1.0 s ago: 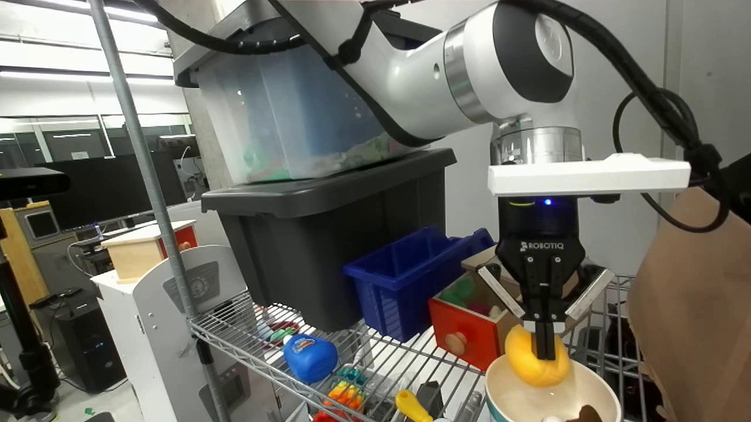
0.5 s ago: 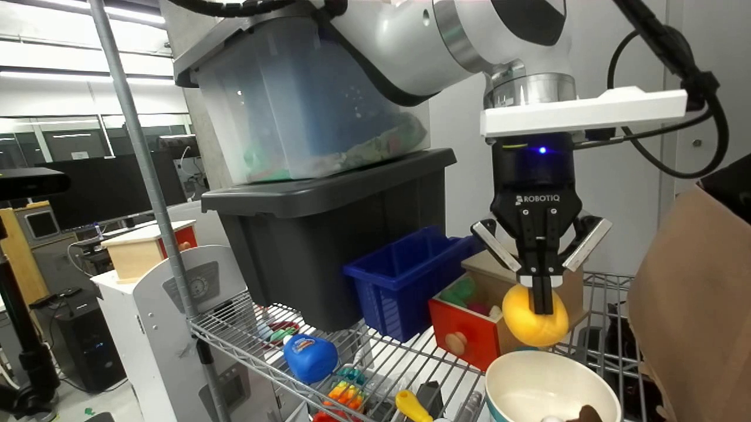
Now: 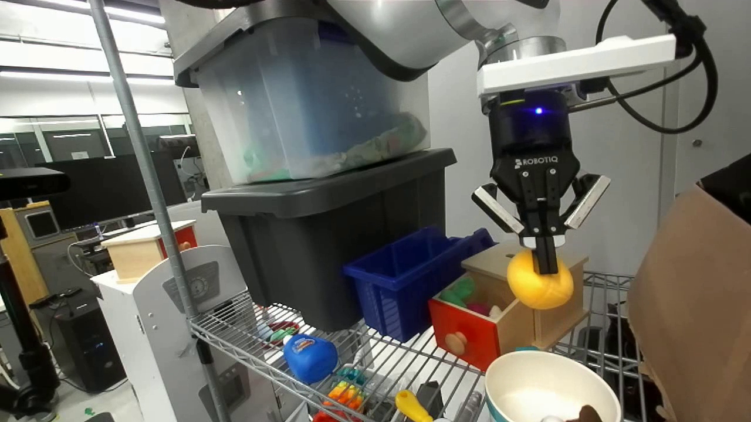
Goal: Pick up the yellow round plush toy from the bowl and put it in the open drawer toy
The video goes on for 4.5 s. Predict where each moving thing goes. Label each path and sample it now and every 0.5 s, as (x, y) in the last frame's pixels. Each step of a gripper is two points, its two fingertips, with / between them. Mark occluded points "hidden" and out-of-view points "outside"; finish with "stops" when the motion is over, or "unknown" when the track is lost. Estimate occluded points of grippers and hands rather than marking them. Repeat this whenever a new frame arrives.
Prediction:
yellow round plush toy: (540, 279) (534, 257) (517, 269) (499, 284) (483, 297) stops
gripper: (548, 273)/(545, 273) (543, 249)/(541, 249) (514, 251)/(511, 251) (512, 247)/(487, 250) (531, 233)/(469, 240) stops

